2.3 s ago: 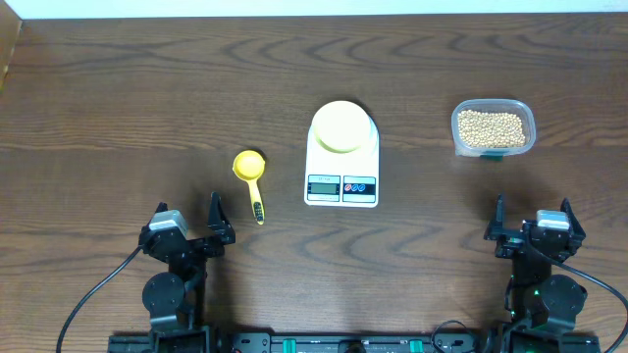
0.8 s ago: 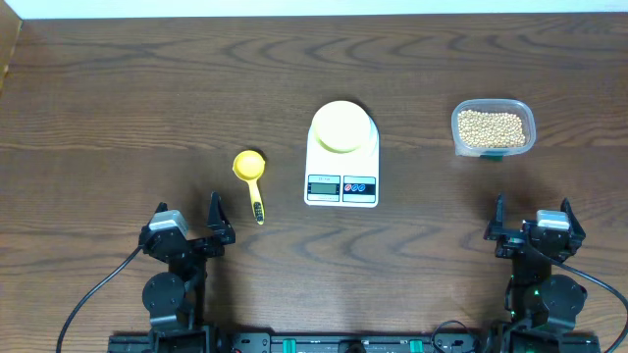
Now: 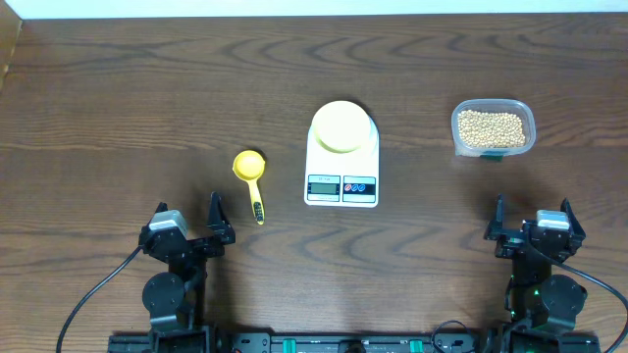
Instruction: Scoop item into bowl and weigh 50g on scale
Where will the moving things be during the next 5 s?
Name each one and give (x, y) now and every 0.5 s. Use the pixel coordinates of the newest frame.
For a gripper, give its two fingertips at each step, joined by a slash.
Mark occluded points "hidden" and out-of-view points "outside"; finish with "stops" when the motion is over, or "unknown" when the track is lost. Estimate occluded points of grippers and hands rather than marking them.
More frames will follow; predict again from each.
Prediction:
robot's left gripper: (167, 203)/(215, 195) (167, 203)/(215, 195) (167, 204)/(215, 196) (165, 198)/(214, 189) (159, 171)/(210, 163) (154, 155)/(207, 148) (154, 151)/(208, 146) (150, 145)/(205, 142) (155, 134)/(209, 133) (178, 137)/(227, 138) (194, 140)/(241, 141)

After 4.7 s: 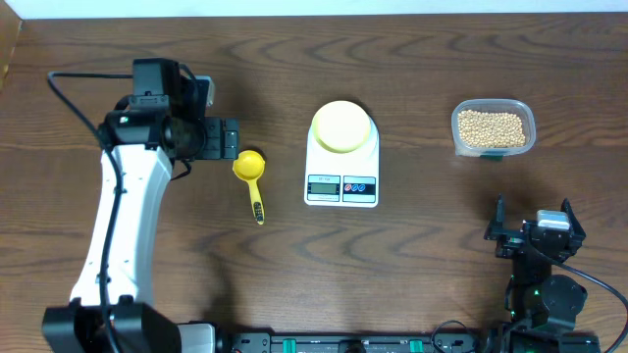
robot's left gripper: (189, 137)/(236, 139) (197, 144)/(242, 145) (204, 155)/(247, 155) (209, 162)/(250, 161) (213, 171)/(253, 170) (213, 170)/(253, 169) (213, 170)/(253, 169) (213, 170)/(253, 169) (222, 170)/(244, 169) (230, 169)/(237, 169) (232, 169)/(234, 169)

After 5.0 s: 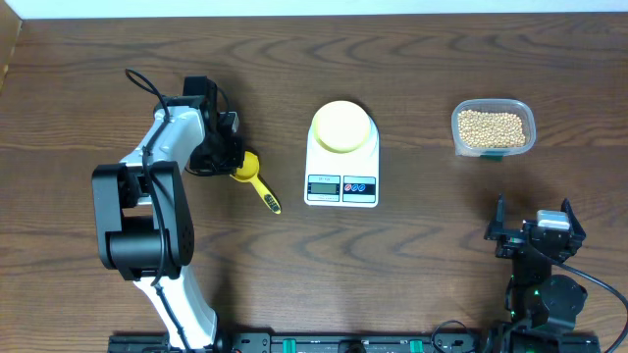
robot's right gripper: (502, 195)/(562, 202) (502, 195)/(562, 202) (502, 195)/(562, 202) (502, 195)/(562, 202) (502, 195)/(562, 202) (502, 195)/(562, 202) (502, 195)/(562, 202) (502, 195)/(562, 202) (503, 195)/(563, 201) (514, 184)/(579, 193) (525, 179)/(594, 189)

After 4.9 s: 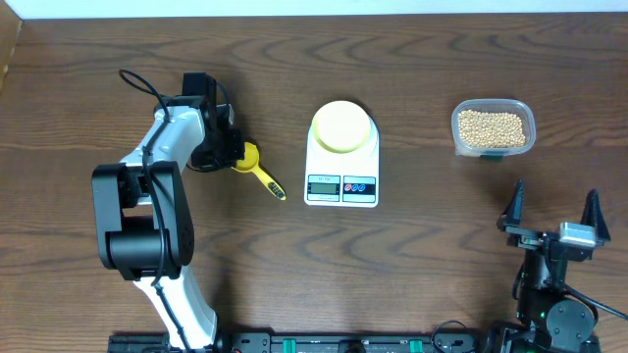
yellow measuring scoop: (255, 168) (255, 168) (255, 168) (255, 168) (255, 168) (255, 166) (255, 162) (241, 142) (223, 96) (226, 49) (229, 26)
robot's left gripper: (232, 161)/(234, 161) (232, 161)/(234, 161) (232, 161)/(234, 161) (232, 162)/(234, 161) (232, 162)/(234, 161) (232, 159)/(234, 159) (232, 157)/(234, 157) (213, 141)/(214, 140) (192, 88)/(193, 87) (199, 46)/(200, 46) (196, 28)/(197, 27)
robot's right gripper: (522, 180)/(590, 190) (536, 156)/(608, 166) (535, 78)/(604, 79) (505, 20)/(551, 20) (473, 18)/(496, 20) (406, 48)/(419, 47) (384, 47)/(395, 29) (384, 39)/(397, 15) (377, 38)/(391, 13) (359, 32)/(375, 5) (347, 34)/(362, 2)

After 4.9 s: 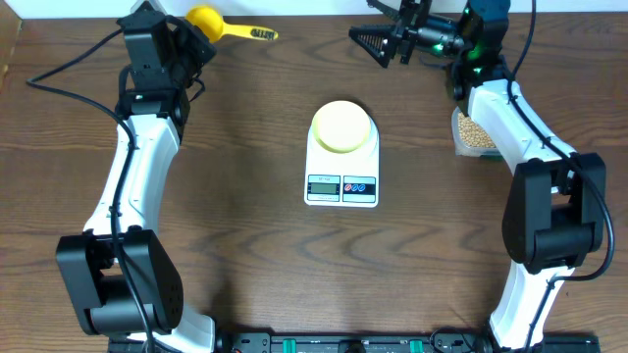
yellow measuring scoop: (223, 26) (252, 23) (277, 19) (287, 17) (288, 12) (293, 11) (297, 10) (298, 12) stops
robot's left gripper: (196, 31)/(197, 29) (220, 22)/(221, 21) (256, 25)/(257, 24) (265, 25)/(265, 24) (270, 26)/(271, 24) (276, 23)/(276, 21) (279, 24)/(279, 22) (279, 22)/(280, 21) (279, 22)/(280, 21) (279, 22)/(280, 21) (274, 38)/(286, 4)
robot's right gripper: (351, 32)/(366, 1) (341, 37)/(355, 5) (341, 37)/(355, 5) (338, 37)/(352, 3) (328, 25)/outside (322, 20)/outside (321, 11)/outside (323, 7)/outside (324, 5)/(325, 2) stops

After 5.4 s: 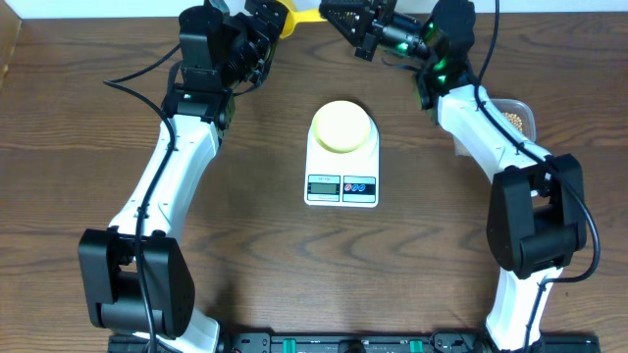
yellow measuring scoop: (296, 18) (351, 1) hidden hidden hidden (425, 0) (427, 0) (428, 0) (422, 0) stops
robot's left gripper: (273, 38)/(286, 4) (273, 47)/(287, 12) (271, 66)/(292, 36) (255, 58)/(286, 39) (252, 57)/(285, 40) (249, 56)/(283, 41) (249, 64)/(283, 49) (249, 68)/(283, 53) (254, 77)/(290, 70) (262, 71)/(302, 74) (295, 91)/(338, 103)
robot's right gripper: (326, 7)/(326, 7) outside outside outside outside outside outside outside outside outside outside

